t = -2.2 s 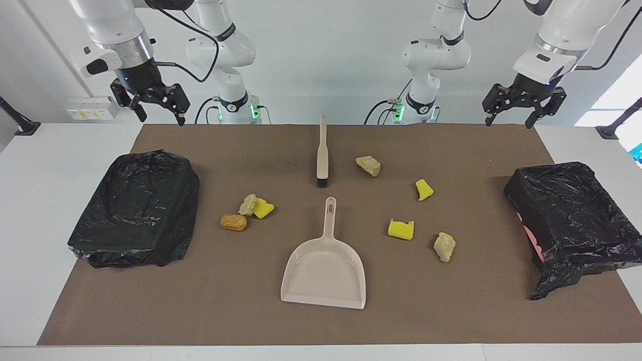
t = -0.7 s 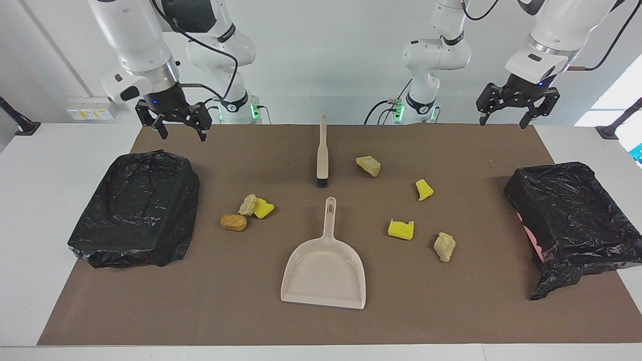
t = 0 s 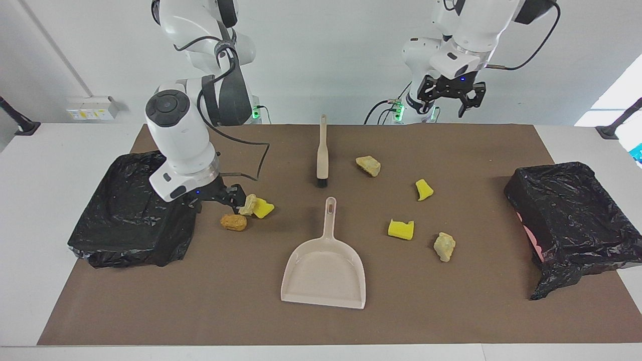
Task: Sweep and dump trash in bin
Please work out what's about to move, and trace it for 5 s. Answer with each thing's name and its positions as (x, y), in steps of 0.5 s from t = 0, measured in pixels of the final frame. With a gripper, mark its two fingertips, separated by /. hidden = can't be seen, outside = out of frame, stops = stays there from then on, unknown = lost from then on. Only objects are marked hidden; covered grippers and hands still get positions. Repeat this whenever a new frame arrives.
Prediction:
beige dustpan: (324, 265) (324, 265) (324, 265) (324, 265) (324, 265) (324, 265) (325, 265) (331, 265) (334, 258) (326, 231) (329, 211)
beige hand brush: (322, 154) (322, 154) (322, 154) (322, 154) hidden hidden hidden hidden hidden (378, 160) (411, 178)
pale beige foam chunk: (368, 165) (368, 165) (368, 165) (368, 165) (368, 165) (368, 165) (368, 165) (368, 165) (368, 165) (392, 173) (417, 182)
robot's left gripper: (426, 111)/(459, 115) (369, 111)/(398, 115) (336, 118)/(361, 122) (314, 129)/(338, 132) (313, 127)/(333, 130) (315, 128)/(333, 131) (317, 129)/(330, 131) (325, 128)/(331, 128) (354, 114)/(361, 116) (382, 125)/(388, 127) (415, 152)/(422, 153)
robot's right gripper: (201, 210)/(235, 211) (224, 217)/(256, 219) (236, 221)/(267, 222) (290, 224)/(320, 228) (320, 232)/(349, 234) (321, 221)/(348, 222) (322, 223)/(341, 223) (321, 226)/(331, 226) (302, 218)/(311, 213) (275, 201)/(280, 193) (292, 198)/(295, 190)

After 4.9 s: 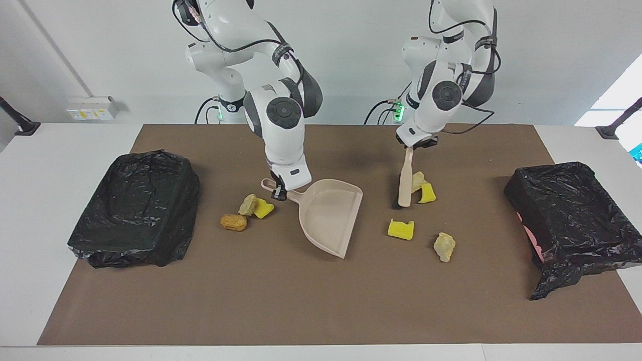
beige dustpan: (324, 213) (344, 207) (356, 202) stops
beige hand brush: (405, 176) (427, 181) (465, 181) (458, 174) (425, 174) (394, 179) (384, 174) (442, 199) (480, 235) (465, 239) (428, 228)
pale beige foam chunk: (416, 182) (419, 184) (423, 186) (422, 186) (411, 188) (379, 193) (357, 193) stops
small yellow sponge piece: (426, 193) (434, 200) (433, 200) (432, 200) (421, 205) (392, 215) (374, 217) stops
pale beige foam chunk: (444, 246) (444, 246) (444, 246) (444, 246) (444, 246) (444, 246) (444, 246) (444, 246) (444, 246) (441, 244) (412, 232)
robot's left gripper: (407, 147)/(414, 149) (425, 148)/(433, 149) (456, 149)/(463, 149) (441, 149)/(448, 147) (406, 151)/(412, 149) (378, 154)/(385, 154) (379, 142)/(386, 143) (437, 166)/(445, 167) (484, 202)/(493, 204) (470, 206)/(478, 209) (439, 195)/(446, 199)
robot's right gripper: (283, 199)/(287, 190) (305, 196)/(308, 188) (319, 189)/(322, 181) stops

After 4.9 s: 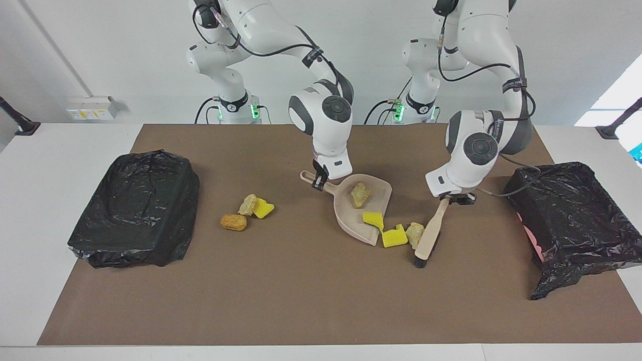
beige dustpan: (357, 206) (357, 206) (357, 206) (357, 206) (351, 210) (287, 207) (197, 196) (121, 189) (100, 188) (99, 180) (87, 174)
beige hand brush: (431, 231) (404, 210) (393, 195) (408, 182) (414, 164) (381, 152) (348, 143) stops
pale beige foam chunk: (361, 194) (361, 194) (361, 194) (361, 194) (355, 198) (294, 194) (207, 181) (133, 177) (130, 183) (144, 176) (144, 174)
small yellow sponge piece: (373, 220) (354, 215) (346, 211) (346, 210) (338, 213) (272, 208) (182, 197) (108, 192) (107, 195) (122, 185) (127, 183)
large yellow sponge piece: (394, 237) (374, 229) (363, 223) (361, 222) (353, 226) (288, 225) (199, 214) (130, 207) (125, 209) (139, 198) (148, 196)
pale beige foam chunk: (415, 235) (389, 213) (378, 205) (377, 206) (371, 211) (310, 209) (223, 196) (151, 189) (148, 191) (160, 184) (163, 179)
bin lined with black bag: (136, 210) (136, 210) (136, 210) (136, 210) (136, 210) (136, 210) (136, 210) (136, 210) (136, 210) (142, 203) (145, 199)
robot's left gripper: (442, 198)/(449, 201) (414, 179)/(421, 183) (395, 162)/(402, 165) (405, 155)/(413, 156) (406, 133)/(414, 133) (372, 123)/(379, 122) (340, 119)/(347, 118) (339, 120)/(346, 120) (334, 132)/(353, 132) (365, 168)/(392, 168) (429, 162)/(461, 163)
robot's right gripper: (319, 190)/(322, 183) (319, 190)/(322, 183) (319, 190)/(322, 183) (319, 190)/(322, 183) (314, 192)/(318, 185) (252, 189)/(259, 182) (145, 170)/(153, 161) (51, 162)/(59, 154) (45, 178)/(49, 168) (50, 180)/(48, 170) (33, 171)/(30, 161)

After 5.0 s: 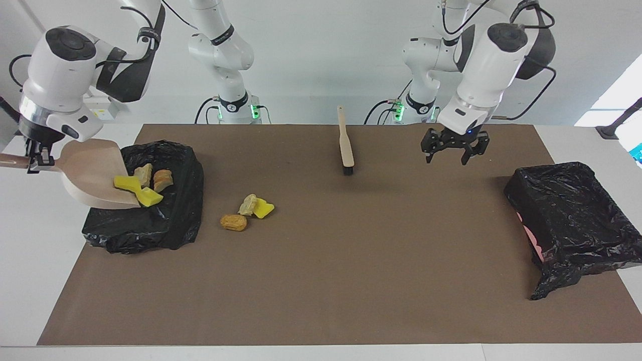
beige dustpan: (86, 173) (103, 163) (138, 148) (223, 170) (292, 198) (339, 233) (363, 249) stops
small yellow sponge piece: (127, 183) (137, 188) (137, 194) stops
robot's left gripper: (430, 161)/(462, 163) (480, 133)/(517, 135) (493, 128)/(532, 131) (497, 127)/(536, 131) (497, 127)/(536, 130) (497, 127)/(536, 130) (497, 127)/(536, 130) (497, 127)/(536, 130) (497, 127)/(536, 130) (489, 124)/(528, 128) (480, 127)/(519, 132)
robot's right gripper: (32, 171)/(30, 161) (33, 145)/(30, 134) (81, 121)/(88, 112) (189, 123)/(200, 119) (283, 163)/(294, 162) (347, 199)/(357, 198) (354, 210)/(364, 209) (343, 194)/(370, 193) (342, 149)/(370, 146) (336, 127)/(360, 124) (325, 118)/(347, 115)

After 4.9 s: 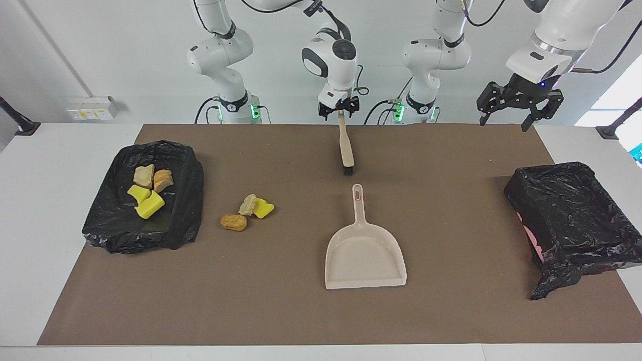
beige dustpan: (365, 250) (365, 250) (365, 250) (365, 250) (365, 250) (359, 250) (366, 236) (370, 223) (361, 211) (357, 201) (355, 199)
beige hand brush: (345, 143) (345, 143) (345, 143) (346, 143) (320, 146) (283, 154) (236, 172) (221, 193) (257, 191) (286, 187) (261, 184)
small beige foam chunk: (248, 205) (248, 205) (248, 205) (248, 205) (248, 205) (248, 205) (248, 205) (246, 207) (273, 203) (301, 200) (303, 199)
yellow sponge wedge: (263, 209) (263, 209) (263, 209) (263, 209) (263, 209) (263, 209) (263, 209) (261, 209) (282, 198) (307, 189) (309, 188)
orange-brown nugget: (234, 223) (234, 223) (234, 223) (234, 223) (234, 223) (234, 223) (234, 223) (234, 225) (273, 221) (304, 219) (308, 219)
robot's left gripper: (484, 124)/(523, 128) (442, 153)/(479, 158) (385, 188)/(418, 194) (349, 208)/(377, 213) (350, 207)/(372, 210) (358, 207)/(368, 209) (385, 191)/(394, 196) (403, 192)/(410, 199) (395, 184)/(400, 191) (392, 177)/(396, 184) (392, 177)/(396, 184)
robot's right gripper: (327, 120)/(349, 117) (328, 119)/(350, 116) (338, 124)/(349, 122) (340, 125)/(346, 124) (317, 123)/(324, 123) (279, 128)/(287, 129) (229, 145)/(237, 145) (211, 166)/(219, 166) (249, 165)/(256, 164) (284, 160)/(291, 158) (249, 154)/(257, 154)

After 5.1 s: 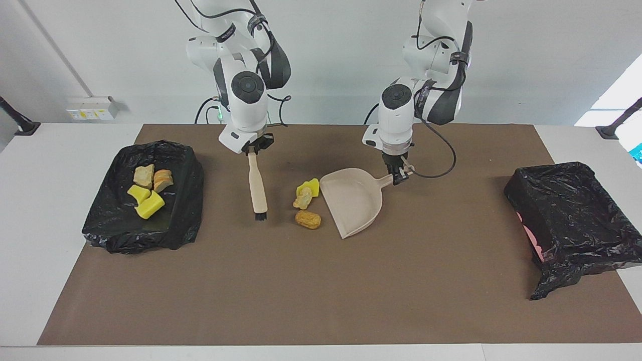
beige dustpan: (355, 199) (355, 199) (355, 199) (357, 200) (360, 202) (361, 202) (365, 203) (371, 203) (376, 201) (370, 198) (359, 196)
beige hand brush: (256, 183) (299, 178) (327, 180) (310, 190) (291, 203) (314, 201) (313, 196) (294, 190) (261, 189) (237, 185) (253, 174)
small beige foam chunk: (303, 199) (313, 193) (351, 191) (355, 192) (358, 194) (359, 194) (365, 194) (375, 195) (381, 194) (375, 192) (365, 190)
yellow sponge wedge: (309, 188) (315, 181) (339, 179) (343, 189) (342, 192) (343, 191) (349, 191) (359, 192) (365, 191) (360, 188) (349, 186)
orange-brown nugget: (308, 219) (308, 219) (308, 219) (308, 219) (315, 215) (331, 206) (340, 203) (344, 203) (345, 201) (339, 199) (330, 198)
robot's left gripper: (392, 177)/(396, 184) (392, 177)/(396, 184) (393, 178)/(397, 184) (394, 178)/(398, 185) (397, 180)/(402, 187) (397, 180)/(401, 187) (398, 181)/(403, 188) (410, 185)/(413, 192) (417, 189)/(420, 196) (412, 188)/(414, 195) (393, 184)/(395, 192)
robot's right gripper: (248, 154)/(256, 153) (288, 153)/(295, 152) (320, 152)/(327, 151) (308, 155)/(316, 154) (253, 190)/(261, 188) (294, 181)/(301, 178) (322, 165)/(329, 162) (314, 156)/(322, 155) (260, 155)/(269, 155) (234, 155)/(241, 155) (246, 147)/(254, 147)

